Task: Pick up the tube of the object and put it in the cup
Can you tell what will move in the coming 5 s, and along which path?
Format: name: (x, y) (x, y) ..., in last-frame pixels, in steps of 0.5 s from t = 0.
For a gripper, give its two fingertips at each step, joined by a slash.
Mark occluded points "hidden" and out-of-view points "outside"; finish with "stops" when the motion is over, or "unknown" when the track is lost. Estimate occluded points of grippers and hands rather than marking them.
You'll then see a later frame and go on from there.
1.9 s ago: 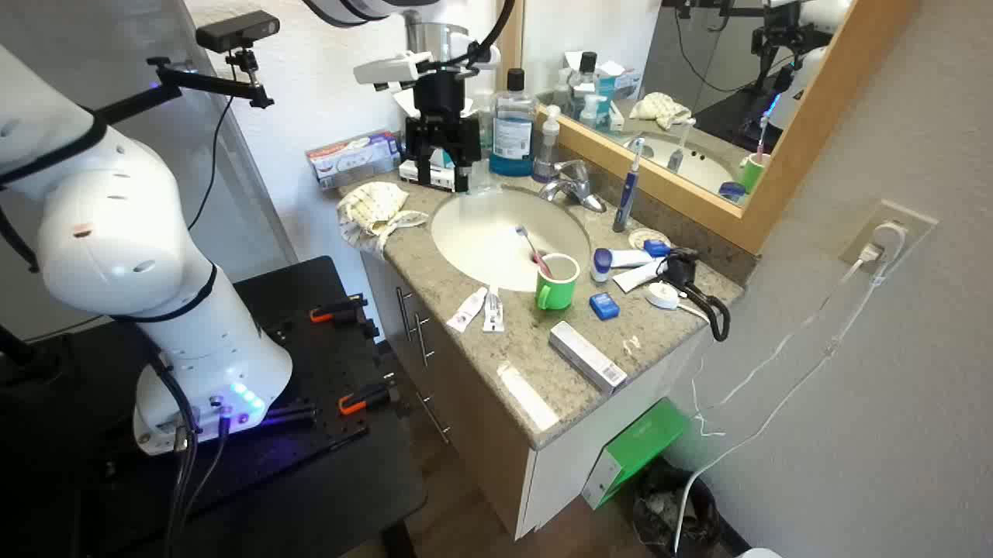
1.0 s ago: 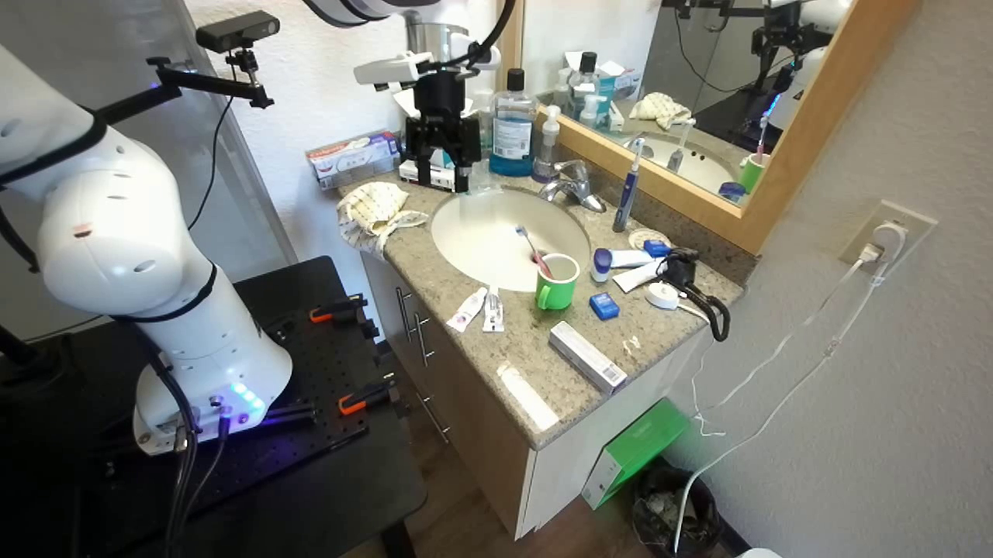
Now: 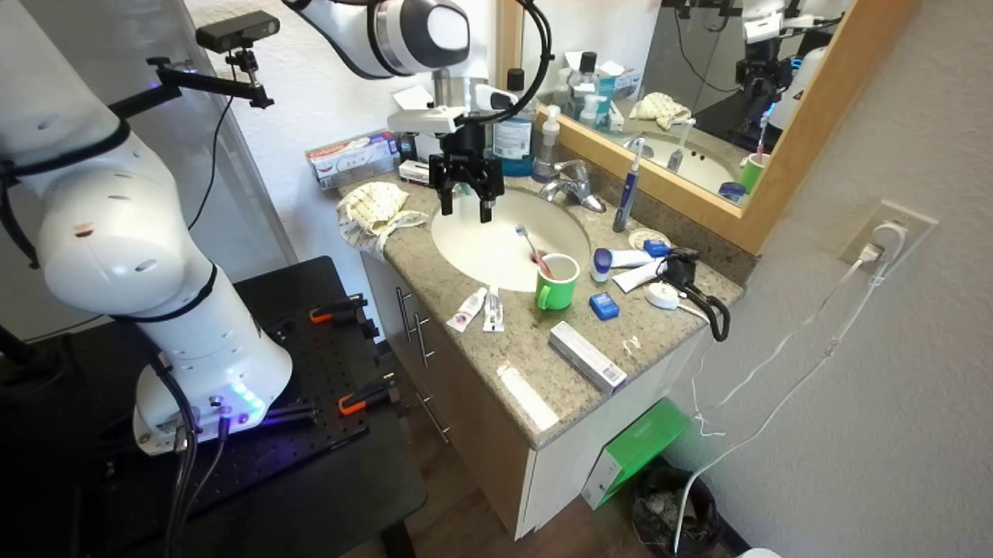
gripper: (486, 221)/(450, 214) (486, 224)/(450, 217) (487, 253)/(448, 243) (482, 274)/(441, 261) (488, 283)/(446, 273) (494, 296)/(451, 287) (496, 299)/(454, 290) (488, 307)/(447, 295) (482, 311)/(442, 298) (482, 312)/(444, 299) (482, 313)/(450, 302)

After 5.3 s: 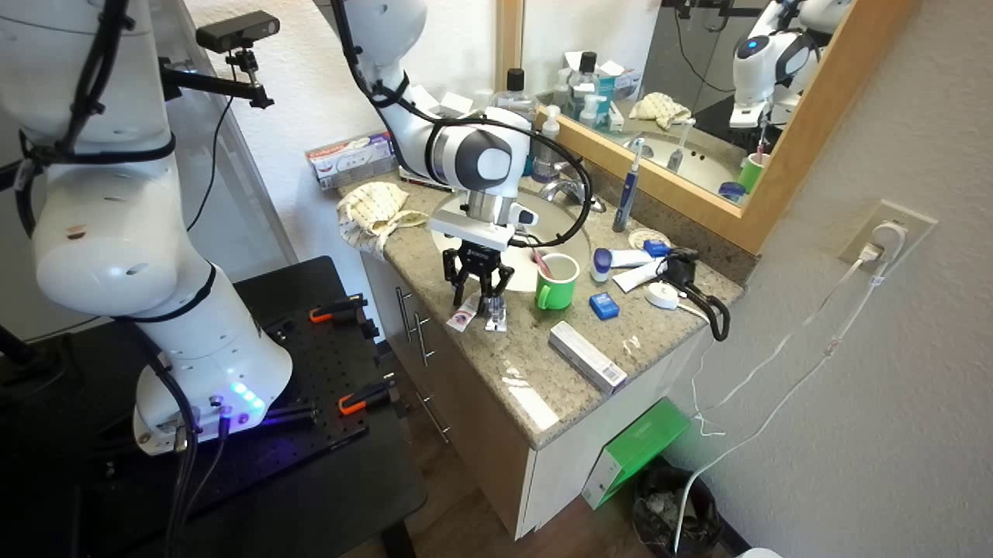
white and pink toothpaste tube: (467, 308) (469, 308) (467, 308) (463, 309) (465, 301) (473, 290) (478, 282) (481, 273) (489, 264) (493, 260) (500, 254)
gripper: (481, 312)/(459, 304) (475, 308)/(469, 306) (473, 308)/(469, 307) (467, 308)/(463, 308) (472, 298)/(468, 297) (482, 287)/(478, 286) (488, 280)/(485, 278) (493, 272)/(490, 271) (497, 264)/(493, 263) (502, 264)/(498, 263) (502, 257)/(498, 256)

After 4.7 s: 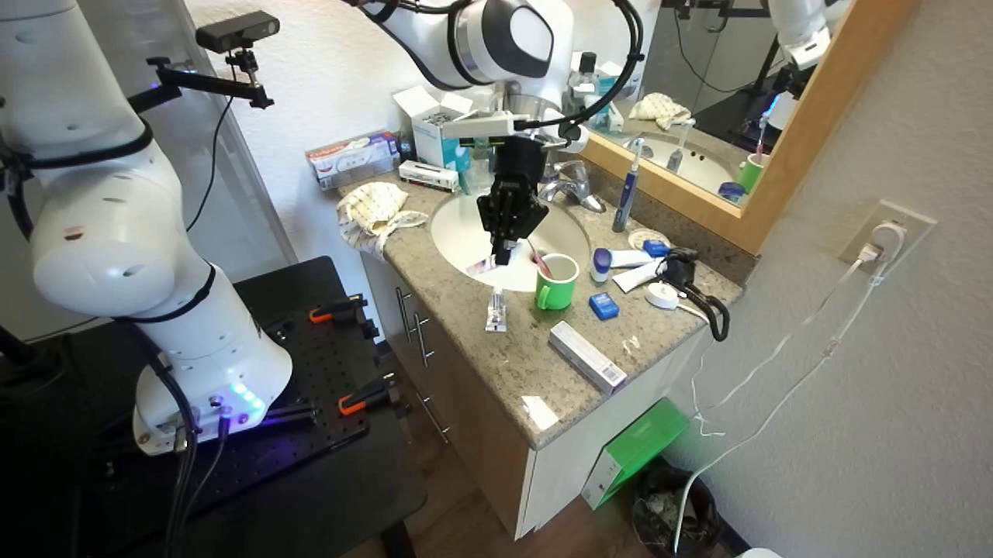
white and pink toothpaste tube: (493, 260) (505, 249) (517, 237) (528, 227) (534, 240) (541, 253) (545, 259) (548, 255) (550, 252) (555, 247) (559, 242)
gripper: (501, 264)/(498, 263) (504, 242)/(500, 241) (510, 220)/(506, 219) (534, 232)/(530, 231) (541, 250)/(537, 249) (544, 259)/(540, 258) (546, 264)/(543, 262) (551, 262)/(548, 260) (556, 255)/(553, 254) (556, 252)/(552, 251) (564, 246)/(550, 241)

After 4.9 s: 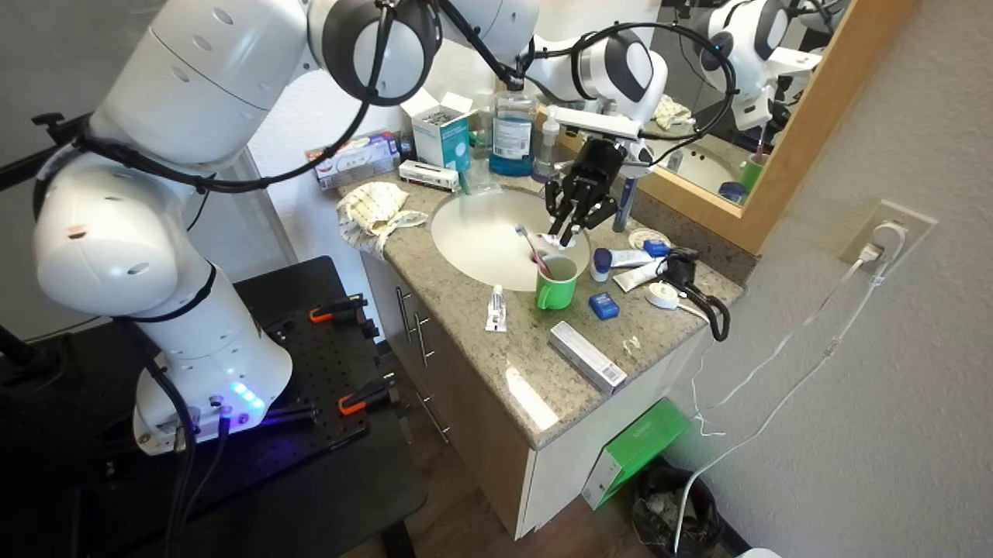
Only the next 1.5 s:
white and pink toothpaste tube: (559, 240) (559, 251) (559, 262) (559, 271)
gripper: (562, 245)/(551, 241) (578, 247)/(542, 234) (592, 216)/(544, 203) (569, 200)/(519, 189)

